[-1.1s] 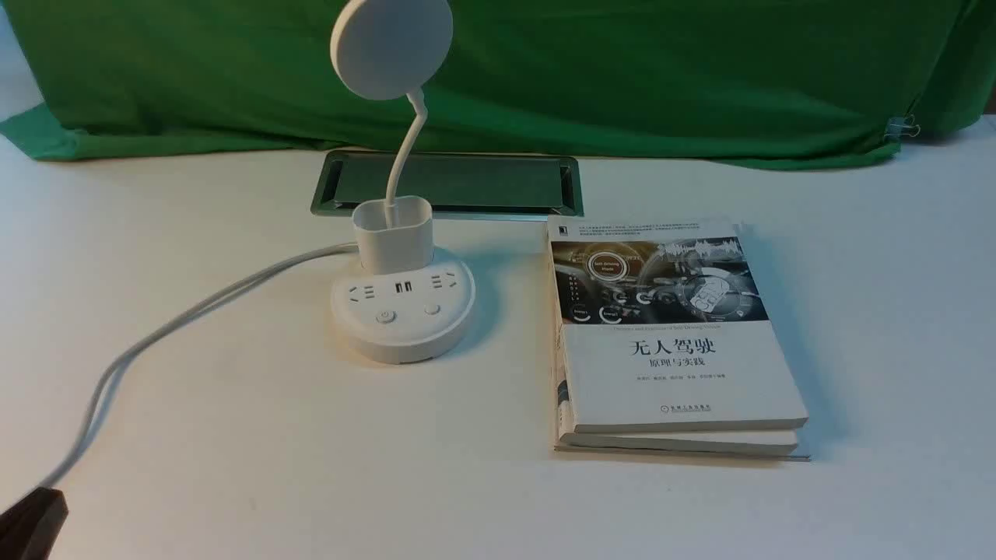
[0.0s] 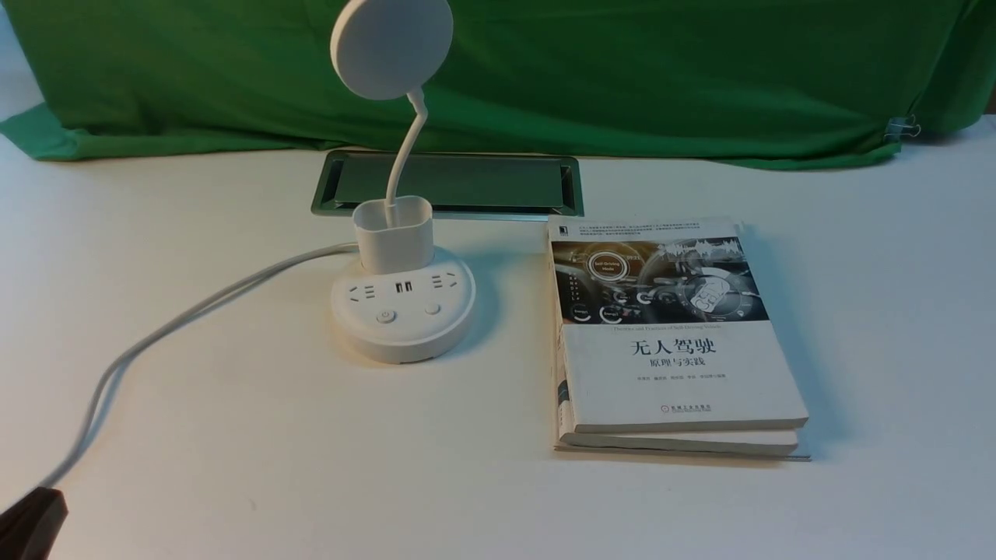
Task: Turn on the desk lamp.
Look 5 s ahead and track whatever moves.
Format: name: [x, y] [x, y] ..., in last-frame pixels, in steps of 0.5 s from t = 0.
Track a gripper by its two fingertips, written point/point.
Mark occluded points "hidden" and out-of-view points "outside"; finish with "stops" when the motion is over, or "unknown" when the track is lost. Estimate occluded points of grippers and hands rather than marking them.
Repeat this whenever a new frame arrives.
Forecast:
robot's left gripper: [30, 498]/[30, 498] [22, 487]/[23, 487] outside outside [282, 383]/[282, 383] [427, 310]/[428, 310] [439, 289]/[440, 289] [437, 305]/[437, 305] [431, 308]/[431, 308] [350, 332]/[350, 332] [203, 402]/[203, 402]

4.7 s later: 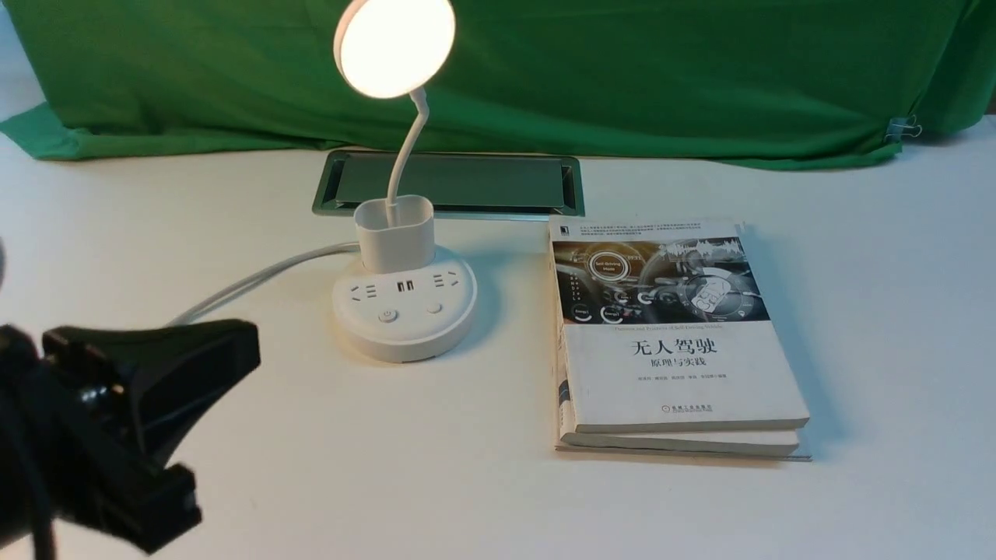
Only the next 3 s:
robot's left gripper: [242, 333]/[242, 333] [200, 405]/[200, 405] [8, 408]/[8, 408] [10, 495]/[11, 495] stops

